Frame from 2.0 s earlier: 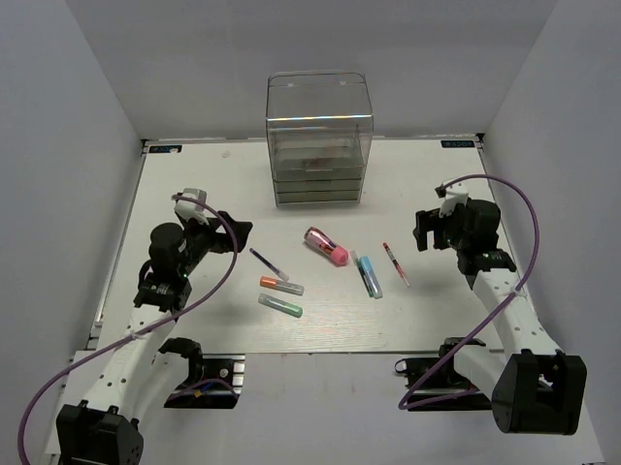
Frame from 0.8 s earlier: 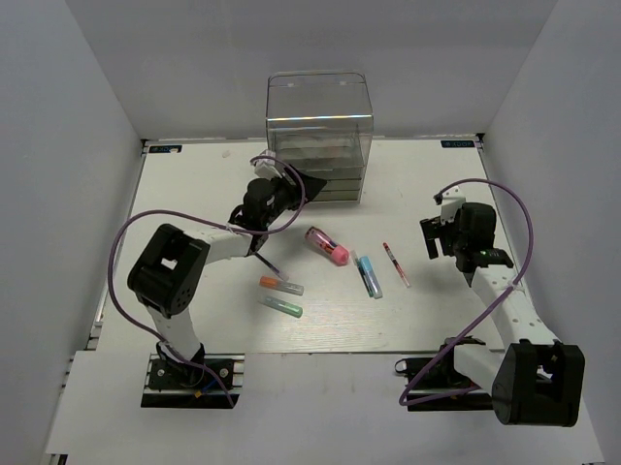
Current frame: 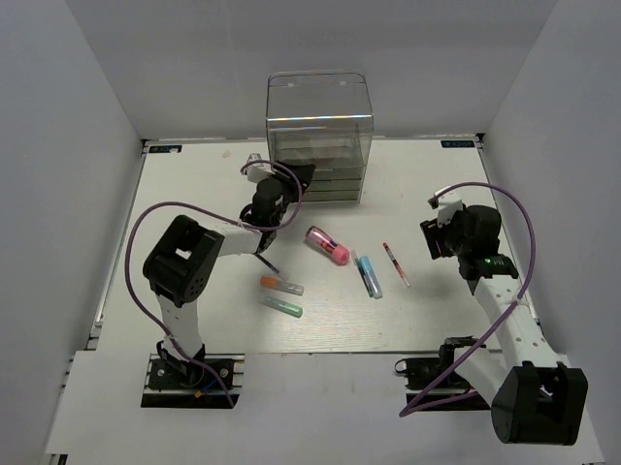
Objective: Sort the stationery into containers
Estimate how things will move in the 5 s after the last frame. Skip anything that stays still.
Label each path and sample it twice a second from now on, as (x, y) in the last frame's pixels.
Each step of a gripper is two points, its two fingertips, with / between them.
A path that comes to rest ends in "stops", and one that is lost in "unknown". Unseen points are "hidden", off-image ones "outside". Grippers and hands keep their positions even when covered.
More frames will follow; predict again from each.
pink-capped tube: (327, 246) (327, 246) (327, 246) (327, 246) (327, 246) (327, 246) (328, 243) (327, 237) (329, 218) (335, 195) (340, 163)
robot's left gripper: (305, 175)/(313, 165) (314, 169)/(316, 165) (316, 168)/(316, 167) (315, 165)/(316, 164) (315, 164)/(316, 163) (315, 164)/(316, 163) (315, 164)/(316, 163) (315, 163)/(316, 162) (315, 161)/(315, 160) stops
robot's right gripper: (428, 239)/(449, 228) (428, 239)/(446, 230) (416, 245)/(441, 228) (385, 267)/(398, 244) (344, 262)/(354, 242) (328, 263)/(340, 246) (332, 261)/(344, 247) (337, 258)/(346, 247) (337, 233)/(346, 221) (343, 211)/(353, 198) (344, 179)/(356, 166)

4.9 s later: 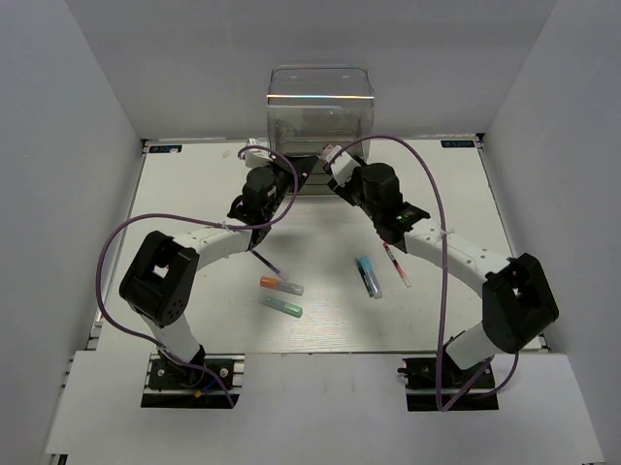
pink-capped tube: (340, 164) (340, 156) (341, 148) (336, 150) (334, 153) (342, 141) (339, 140) (329, 143) (327, 144) (329, 144) (337, 140)
robot's left gripper: (314, 158)/(315, 157) (314, 158)/(314, 157) (313, 154)/(314, 154) (313, 155)/(313, 154) (313, 155)/(313, 154) (312, 151)/(312, 151) (312, 157)/(313, 156) (306, 180)/(311, 174) (301, 196)/(316, 181) (310, 196)/(322, 186) (312, 181)/(321, 173)
robot's right gripper: (345, 180)/(357, 168) (346, 175)/(356, 163) (350, 165)/(356, 152) (347, 165)/(348, 153) (346, 166)/(344, 153) (344, 173)/(340, 150) (340, 198)/(339, 191) (367, 222)/(382, 200) (372, 216)/(387, 206) (389, 211)/(389, 211) (391, 211)/(391, 211)

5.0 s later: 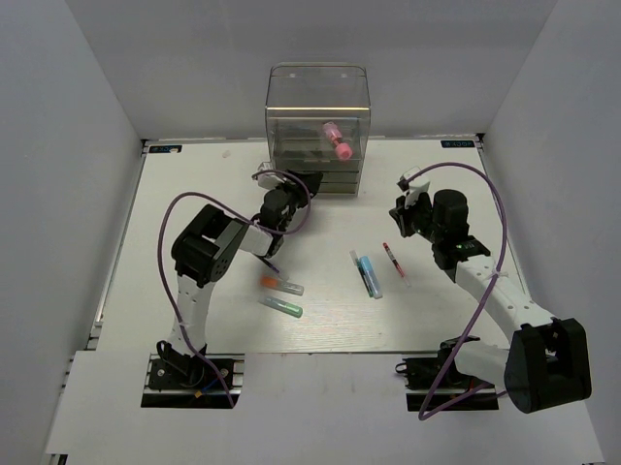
robot's left gripper: (311, 181)/(321, 173) (315, 172)/(316, 171) (312, 181)/(312, 181) (312, 172)/(318, 167) (313, 171)/(315, 168) (313, 170)/(314, 169) (311, 183)/(311, 182) (307, 195)/(310, 191) (295, 198)/(312, 184) (252, 246)/(278, 233) (241, 276)/(269, 262)
robot's right gripper: (391, 211)/(391, 211) (392, 213)/(392, 213) (383, 219)/(399, 209) (383, 220)/(400, 209) (385, 220)/(402, 209) (385, 220)/(402, 209) (385, 220)/(403, 209) (380, 228)/(401, 214) (385, 235)/(401, 225) (388, 264)/(401, 256) (395, 258)/(395, 258)

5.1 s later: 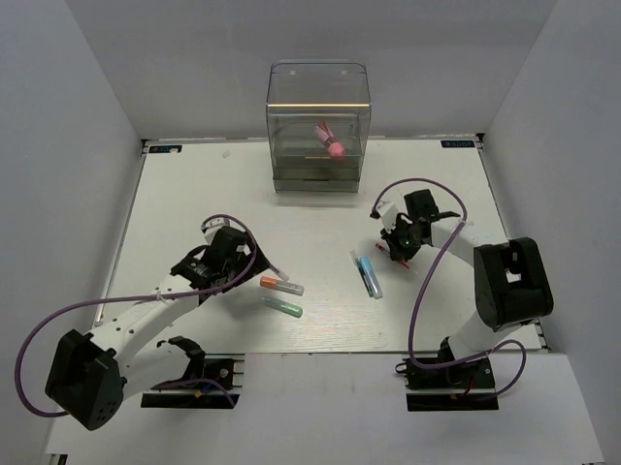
red pen: (396, 258) hidden hidden (321, 169) (316, 184) stops
dark purple pen: (269, 264) (269, 264) (269, 264) (269, 264) (269, 264) (269, 262) (276, 245) (293, 214) (319, 174) stops
orange highlighter: (281, 286) (281, 286) (281, 286) (281, 286) (281, 286) (281, 287) (277, 294) stops
robot's left gripper: (240, 278)/(267, 263) (253, 271)/(277, 254) (255, 267)/(277, 250) (252, 266)/(274, 250) (252, 261)/(273, 245) (254, 263)/(266, 254) (261, 255)/(263, 254) (290, 198)/(291, 197) (309, 168)/(309, 166) (311, 168)/(311, 166) (310, 175)/(311, 170)
robot's right gripper: (392, 256)/(392, 256) (356, 193)/(356, 193) (330, 172)/(330, 172) (316, 166)/(316, 166) (315, 183)/(317, 169) (337, 203)/(350, 174) (364, 232)/(367, 228) (376, 234)/(376, 234) (380, 231)/(380, 230) stops

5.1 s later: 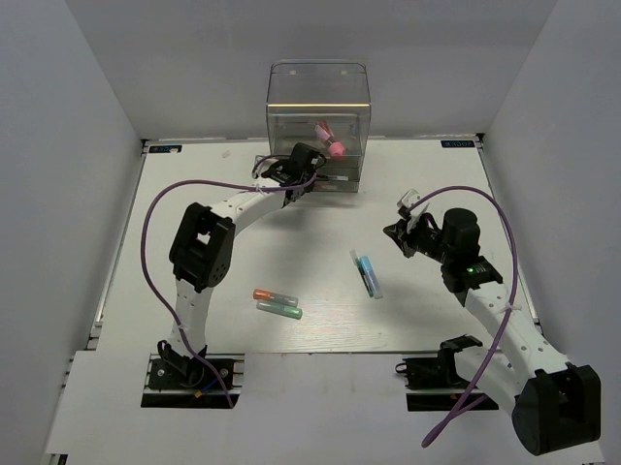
dark green pen: (362, 274) (362, 274) (362, 274) (362, 274) (363, 273) (355, 248) (318, 176) hidden hidden (325, 172) (325, 172)
blue highlighter: (371, 277) (371, 277) (371, 277) (371, 277) (379, 270) (413, 241) (423, 233) (423, 233) (423, 233) (423, 233) hidden
robot's left gripper: (310, 177)/(311, 169) (309, 182)/(312, 170) (276, 208)/(292, 186) (231, 239)/(259, 231) (223, 245)/(254, 245) (222, 249)/(253, 248) (221, 250)/(252, 247) (221, 254)/(253, 251) (221, 254)/(252, 251) (273, 236)/(274, 235) (309, 207)/(309, 207)
robot's right gripper: (384, 228)/(384, 228) (378, 236)/(381, 231) (354, 256)/(362, 246) (351, 255)/(361, 246) (349, 264)/(356, 257) (343, 247)/(343, 247) (303, 170)/(303, 170) (300, 180)/(300, 180) (308, 176)/(307, 170) (310, 176)/(310, 176) (344, 242)/(344, 242)

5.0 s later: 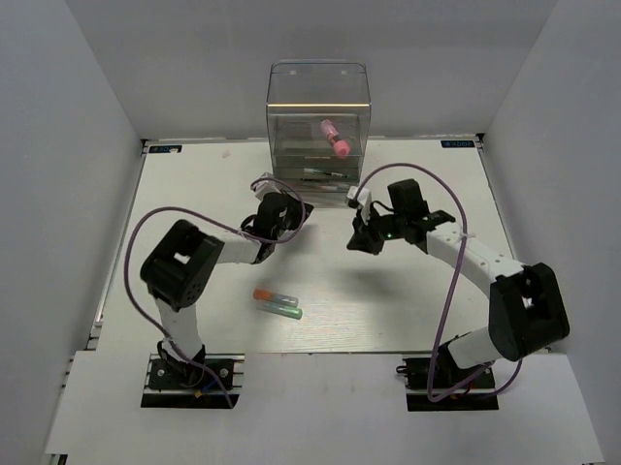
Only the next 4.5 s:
red pen: (315, 185) (316, 179) (316, 173) (316, 173) (316, 172) stops
dark purple pen: (325, 185) (325, 179) (325, 172) stops
dark green pen: (325, 172) (325, 168) (325, 163) stops
robot's left gripper: (311, 206)/(311, 206) (323, 186)/(323, 186) (324, 176)/(324, 176) (316, 186)/(322, 178) (310, 183)/(318, 172) (314, 178)/(314, 178) (307, 198)/(308, 197) (310, 176)/(314, 170) stops
robot's right gripper: (347, 246)/(347, 246) (364, 233)/(364, 233) (373, 232)/(374, 231) (377, 233)/(379, 231) (380, 232)/(382, 229) (382, 231)/(384, 228) (378, 238)/(394, 221) stops

